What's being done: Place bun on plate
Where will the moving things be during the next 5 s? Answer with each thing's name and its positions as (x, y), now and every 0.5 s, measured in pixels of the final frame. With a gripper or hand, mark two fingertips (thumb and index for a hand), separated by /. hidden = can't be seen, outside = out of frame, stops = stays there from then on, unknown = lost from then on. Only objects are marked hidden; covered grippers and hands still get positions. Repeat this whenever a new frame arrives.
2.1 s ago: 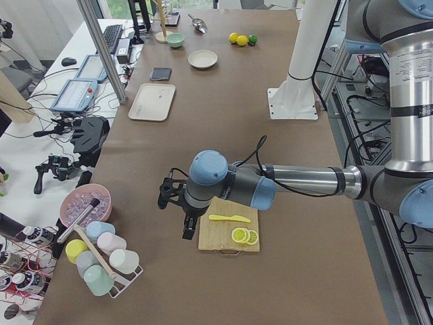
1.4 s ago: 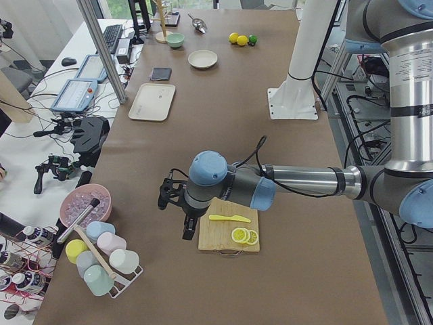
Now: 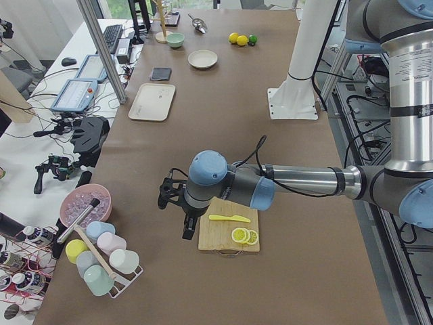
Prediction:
human hand: (1, 177)/(3, 173) (1, 177)/(3, 173) (1, 177)/(2, 173) (1, 177)/(4, 172) (2, 177)/(7, 170) (3, 175)/(9, 167) (4, 169)/(13, 161) (7, 161)/(17, 155) (5, 162)/(15, 156) (4, 164)/(12, 158) (2, 165)/(9, 159)
robot's left gripper: (186, 234)/(191, 209) (186, 234)/(191, 209) (186, 234)/(191, 209) (186, 234)/(191, 209) (186, 234)/(191, 209) (186, 232)/(191, 207) (184, 224)/(191, 200) (175, 213)/(185, 190) (171, 208)/(183, 187) stops
robot's right gripper: (218, 4)/outside (219, 4)/outside (218, 4)/outside (218, 4)/outside (218, 4)/outside (218, 4)/outside (217, 5)/outside (215, 6)/(215, 2) (213, 10)/(212, 6) (210, 20)/(209, 16) (204, 35)/(203, 30)

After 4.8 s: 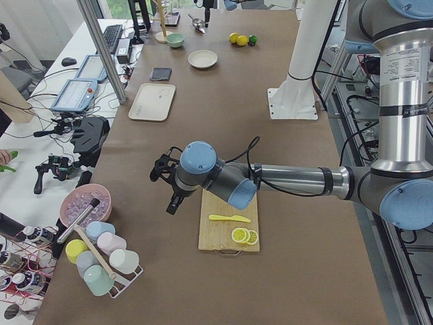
round cream plate: (202, 59) (202, 59) (204, 59) (205, 59) (207, 60) (204, 65) (200, 72) (199, 79) (203, 87) (207, 96) (209, 101)
robot's right gripper: (206, 28)/(206, 24) (203, 41)/(204, 37) (208, 51)/(208, 46) (210, 55)/(210, 49) (209, 55)/(210, 53) (207, 55)/(207, 54) (202, 59)/(202, 58) (203, 77)/(203, 77) (212, 89)/(212, 89) stops

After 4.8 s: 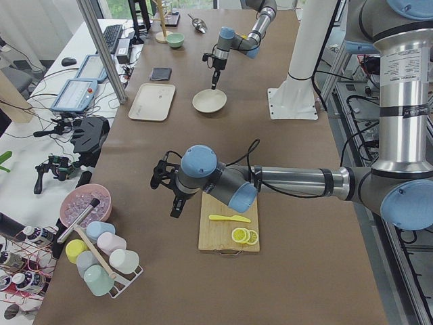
small pale bun: hidden hidden (214, 185) (214, 185) (214, 185) (214, 185) (214, 185) (214, 185) (214, 185) (211, 176) (210, 159)
robot's left gripper: (175, 211)/(183, 188) (181, 195)/(186, 174) (195, 190)/(199, 171) (202, 191)/(206, 173) (209, 190)/(212, 173) (211, 190)/(214, 175) (212, 190)/(214, 178) (213, 190)/(215, 181) (214, 190)/(215, 182) (214, 183)/(215, 176) (204, 159)/(205, 153)
robot's right gripper: (212, 90)/(212, 90) (210, 86)/(212, 83) (209, 75)/(211, 71) (210, 70)/(212, 66) stops

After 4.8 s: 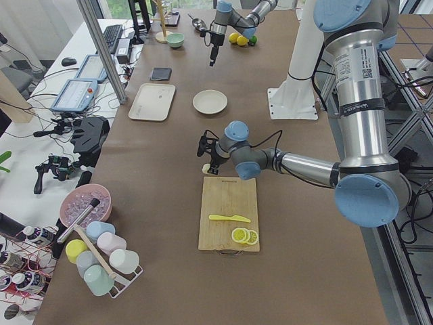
small pale bun: (209, 169) (212, 145) (214, 120) (217, 96) (215, 96) (213, 99) hidden hidden hidden hidden (213, 101)
robot's left gripper: (210, 174)/(211, 167) (199, 137)/(200, 131) (210, 108)/(210, 103) (218, 99)/(218, 94) (216, 99)/(216, 95) (214, 100)/(214, 96) (211, 103)/(211, 95) (198, 103)/(200, 92) (178, 125)/(183, 113) (166, 164)/(173, 149) (167, 206)/(174, 184)
robot's right gripper: (210, 67)/(212, 64) (210, 67)/(212, 64) (209, 66)/(212, 63) (208, 59)/(210, 56) (210, 52)/(211, 48) (210, 52)/(212, 48) (210, 52)/(211, 48) (209, 50)/(211, 47) (209, 45)/(211, 41) (213, 32)/(214, 27) (219, 12)/(219, 6)

